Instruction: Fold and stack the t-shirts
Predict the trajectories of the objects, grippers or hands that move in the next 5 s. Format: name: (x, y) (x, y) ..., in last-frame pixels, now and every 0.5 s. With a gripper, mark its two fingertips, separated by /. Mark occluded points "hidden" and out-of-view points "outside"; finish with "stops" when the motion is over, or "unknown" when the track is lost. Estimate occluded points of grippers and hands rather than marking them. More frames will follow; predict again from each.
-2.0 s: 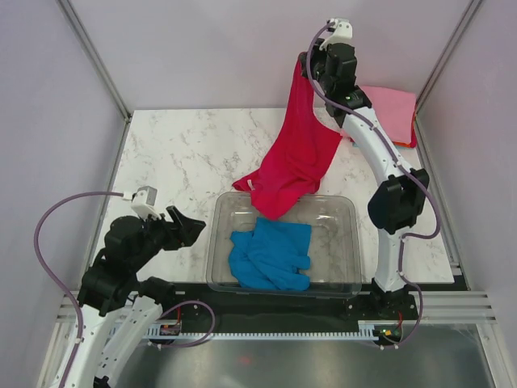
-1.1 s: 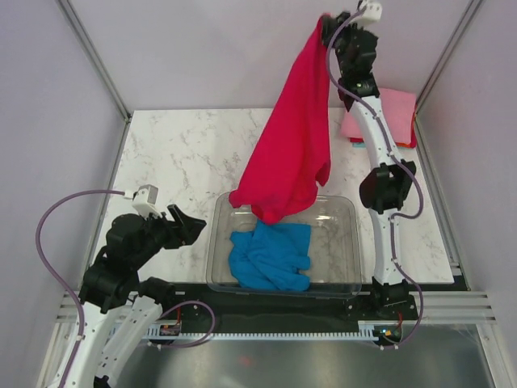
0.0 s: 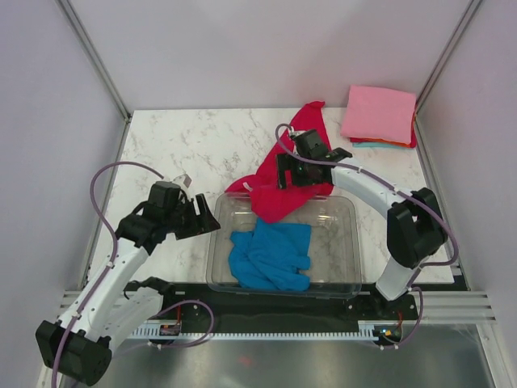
red t-shirt: (291, 168) (292, 168) (298, 166) (313, 167) (315, 173) (297, 199) (297, 201) (297, 203) (297, 203) (297, 202) (292, 195)
clear plastic bin: (284, 244) (283, 248) (283, 251) (271, 233) (208, 182) (168, 156) (162, 148) (157, 141) stops
blue t-shirt: (271, 255) (271, 259) (271, 262) (260, 245) (208, 194) (172, 167) (169, 158) (166, 150) stops
robot's left gripper: (200, 230)/(219, 225) (205, 233)/(219, 229) (205, 237)/(224, 232) (209, 232)/(210, 232) (157, 212)/(157, 211) (138, 194)/(138, 193) (136, 183)/(135, 165) (162, 175)/(174, 164) (223, 212)/(237, 206) (245, 207)/(246, 206) (211, 144)/(211, 144)
robot's right gripper: (279, 185)/(303, 182) (283, 197)/(283, 197) (314, 170)/(314, 170) (332, 183)/(332, 183) (326, 197)/(326, 197) (302, 228)/(302, 228) (295, 233)/(310, 231) (313, 215)/(337, 216) (320, 226)/(343, 231) (321, 226)/(345, 231) (323, 226)/(348, 232)

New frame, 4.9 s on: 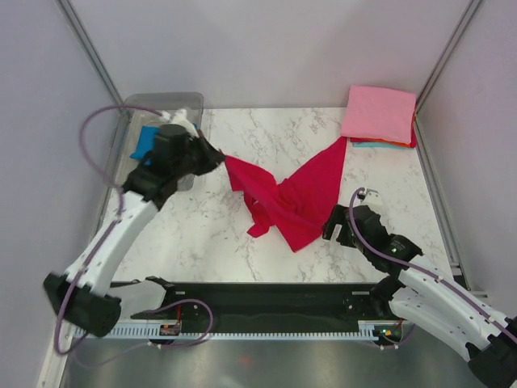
red t-shirt: (296, 196) (266, 190) (264, 188) (257, 191) (241, 199) (262, 231) (265, 237) (265, 237) (265, 237) (264, 234) (253, 212)
robot's left gripper: (224, 157)/(224, 157) (198, 212)/(198, 212) (189, 209)/(189, 209) (183, 197)/(183, 197) (148, 133)/(148, 133) (192, 198)/(192, 198) (195, 214)/(195, 214) (195, 211)/(195, 211) (197, 211)/(197, 211) (197, 211)/(197, 211) (168, 164)/(168, 164)
robot's right gripper: (323, 227)/(348, 232) (319, 225)/(344, 231) (272, 222)/(293, 223) (278, 209)/(278, 209) (308, 130)/(308, 130) (315, 199)/(336, 198) (276, 227)/(290, 222) (274, 217)/(286, 213) (280, 217)/(289, 214) (290, 211)/(290, 211) (350, 150)/(350, 150)

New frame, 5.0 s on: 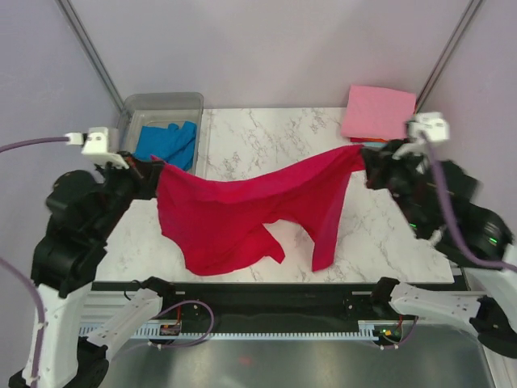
red t-shirt: (252, 210) (268, 199) (275, 211) (272, 213) (277, 215) (284, 215) (295, 208) stops
robot's left gripper: (162, 160)/(162, 160) (48, 154)/(48, 154) (148, 47)/(148, 47) (208, 127)/(229, 124) (215, 119)/(239, 119) (223, 165)/(245, 164) (238, 150)/(259, 150) (227, 140)/(251, 142) (211, 231)/(236, 232) (219, 295)/(242, 295) (227, 301)/(236, 301)
robot's right gripper: (361, 147)/(361, 147) (492, 162)/(492, 162) (411, 120)/(411, 120) (362, 134)/(382, 131) (343, 151)/(366, 152) (328, 182)/(346, 187) (351, 172)/(366, 182) (345, 175)/(360, 183) (345, 168)/(365, 175) (347, 194)/(368, 201) (347, 197)/(369, 205)

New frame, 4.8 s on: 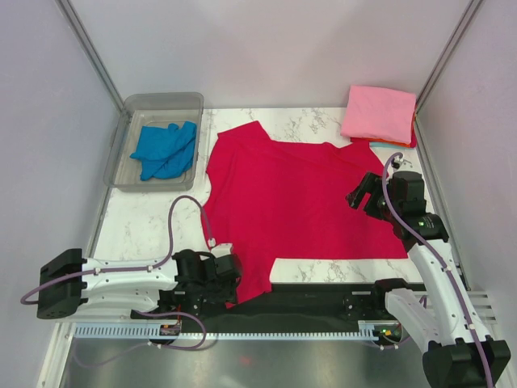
red t-shirt: (296, 205) (296, 203) (298, 200) (300, 198) (301, 198) (301, 198) (300, 197) (300, 197) (298, 188) (297, 183) (296, 180)
robot's left gripper: (223, 301)/(237, 301) (235, 294)/(235, 294) (226, 252)/(226, 252) (230, 253)/(230, 253) (230, 255)/(230, 255) (229, 253)/(229, 253) (225, 255)/(225, 255) (229, 251)/(229, 251) (224, 200)/(224, 200) (227, 173)/(227, 173) (227, 166)/(227, 166)
robot's right gripper: (347, 197)/(368, 205) (353, 201)/(374, 211) (371, 226)/(391, 244) (404, 241)/(415, 263) (406, 251)/(410, 262) (406, 249)/(407, 249) (403, 239)/(403, 239) (402, 231)/(402, 231) (404, 209)/(404, 209) (398, 199)/(398, 199) (394, 201)/(394, 201)

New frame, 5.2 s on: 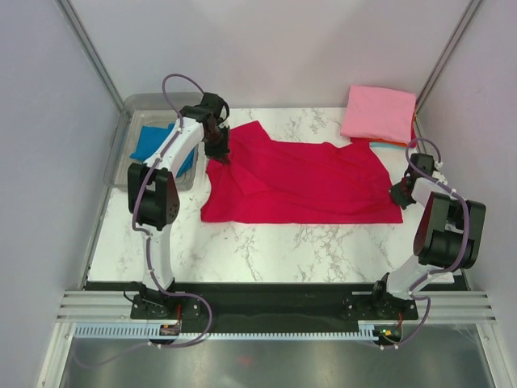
red t-shirt: (296, 179) (296, 177) (296, 176) (296, 176) (296, 176) (296, 176) (298, 177) (299, 177) (299, 195) (297, 210) (297, 210)
robot's left gripper: (227, 163)/(227, 163) (217, 164)/(217, 164) (216, 155)/(222, 155) (201, 162)/(224, 159) (201, 213)/(220, 205) (202, 228)/(218, 217) (206, 217)/(215, 210) (203, 196)/(203, 196) (197, 223)/(197, 222) (193, 244)/(203, 232) (195, 216)/(208, 206)
robot's right gripper: (394, 200)/(394, 200) (400, 190)/(400, 190) (392, 187)/(394, 190) (401, 159)/(417, 179) (384, 204)/(395, 223) (390, 214)/(392, 216) (390, 213)/(390, 213) (400, 216)/(400, 216) (405, 240)/(405, 240) (407, 233)/(410, 258) (415, 217)/(420, 244)

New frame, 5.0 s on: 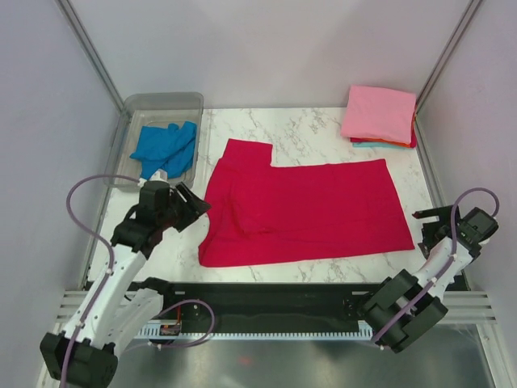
robot's left gripper: (197, 215)/(210, 205) (222, 232)/(235, 225) (241, 221)/(254, 214) (245, 127)/(258, 118) (238, 142)/(250, 136) (227, 136)/(241, 132) (231, 138)/(238, 136) (231, 137)/(231, 137) (232, 137)/(232, 137) (232, 137)/(232, 137) (230, 145)/(230, 145)
robot's right gripper: (414, 215)/(419, 241) (412, 199)/(422, 224) (411, 199)/(422, 224) (406, 198)/(418, 222) (389, 192)/(404, 213) (388, 190)/(404, 210) (388, 191)/(403, 211) (388, 175)/(402, 195) (383, 152)/(395, 163) (381, 158)/(386, 161) (385, 161)/(385, 161)

